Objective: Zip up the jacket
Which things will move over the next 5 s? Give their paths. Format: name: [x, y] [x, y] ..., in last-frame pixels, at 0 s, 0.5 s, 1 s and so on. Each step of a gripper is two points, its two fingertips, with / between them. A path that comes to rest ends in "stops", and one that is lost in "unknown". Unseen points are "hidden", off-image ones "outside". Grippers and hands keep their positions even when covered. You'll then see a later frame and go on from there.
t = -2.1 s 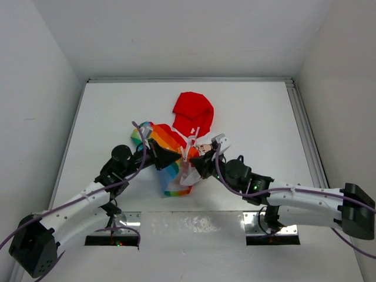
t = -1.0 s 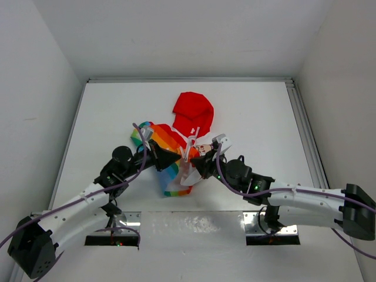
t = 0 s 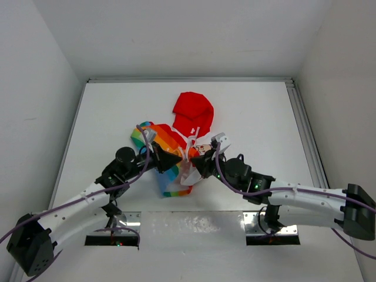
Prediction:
robot's left gripper: [181, 157]/[181, 158] [180, 158]/[181, 159] [180, 159]/[181, 160] [180, 159]/[181, 159] [180, 160]/[180, 161] [181, 160]/[182, 161] [180, 160]/[181, 161] [181, 161]/[182, 162] [181, 162]/[182, 162] [182, 162]/[183, 163] [181, 169]/[181, 170]
robot's right gripper: [191, 158]/[191, 158] [189, 157]/[189, 157] [188, 156]/[188, 156] [186, 157]/[186, 157] [185, 153]/[185, 153] [185, 155]/[185, 155] [184, 150]/[184, 150] [185, 150]/[185, 150] [181, 150]/[181, 150] [178, 149]/[178, 149] [185, 155]/[185, 155]

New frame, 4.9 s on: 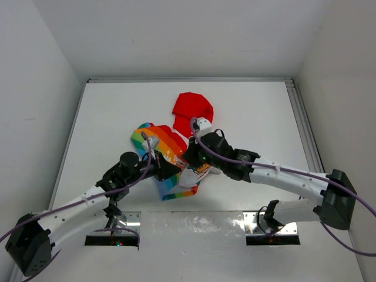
robot's left gripper: [180, 169]/[181, 169] [182, 178]/[182, 178] [183, 183]/[183, 183] [183, 183]/[184, 184] [183, 184]/[184, 184] [183, 184]/[184, 184] [183, 183]/[184, 184] [182, 183]/[183, 183] [179, 179]/[180, 179] [176, 172]/[176, 173] [176, 166]/[177, 166]
robot's right gripper: [183, 154]/[183, 154] [184, 158]/[193, 154] [190, 181]/[191, 180] [187, 188]/[191, 185] [186, 187]/[190, 184] [185, 186]/[187, 184] [187, 185]/[187, 185] [184, 184]/[184, 184] [177, 175]/[177, 175] [169, 163]/[169, 163] [170, 154]/[170, 154]

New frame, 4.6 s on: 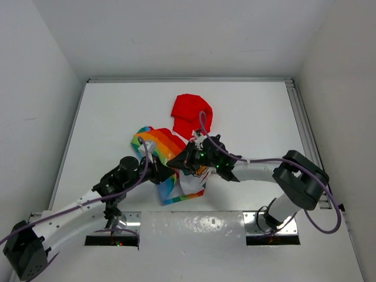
rainbow and white jacket with red hood: [180, 149] [180, 149] [180, 149] [180, 149] [186, 145] [199, 134] stops
robot's left gripper: [175, 172]/[175, 172] [178, 167]/[179, 167] [177, 170]/[184, 174] [143, 161]/[148, 158] [154, 149]/[156, 149] [163, 130]/[171, 127] [165, 172]/[171, 170] [175, 170]/[180, 168] [177, 165]/[183, 163] [179, 163]/[183, 162] [181, 160]/[181, 160]
robot's right gripper: [168, 162]/[168, 162] [176, 155]/[176, 155] [193, 141]/[193, 141] [201, 149]/[201, 149] [198, 156]/[198, 156] [179, 155]/[179, 155] [180, 151]/[180, 151] [182, 154]/[182, 154] stops

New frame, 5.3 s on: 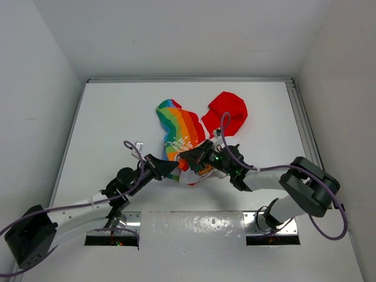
robot's left gripper: [177, 161]/[178, 161] [172, 165]/[173, 165] [170, 166]/[171, 166] [173, 166]/[174, 166] stops
robot's right gripper: [180, 153]/[180, 153] [196, 126]/[196, 126] [188, 145]/[188, 145] [178, 168]/[179, 167] [178, 167]/[181, 166] [177, 166]/[179, 165] [176, 165]/[178, 164] [175, 165]/[176, 165] [175, 166]/[177, 166] [177, 166]/[177, 166] [188, 142]/[188, 142]

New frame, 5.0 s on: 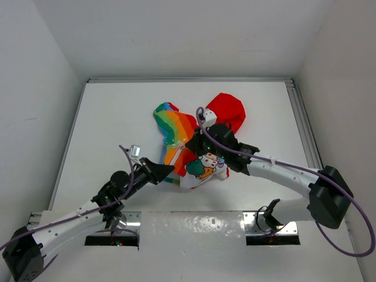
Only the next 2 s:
rainbow and white jacket with red hood: [197, 140] [191, 141] [180, 150] [178, 153] [175, 153]
robot's left gripper: [173, 166]/[174, 166] [155, 147]/[156, 147] [140, 149]/[141, 149] [136, 141]/[155, 135] [116, 127]/[135, 119]
robot's right gripper: [187, 143]/[187, 143] [217, 100]/[217, 100] [242, 94]/[242, 94] [223, 100]/[241, 102] [235, 107]/[254, 109]

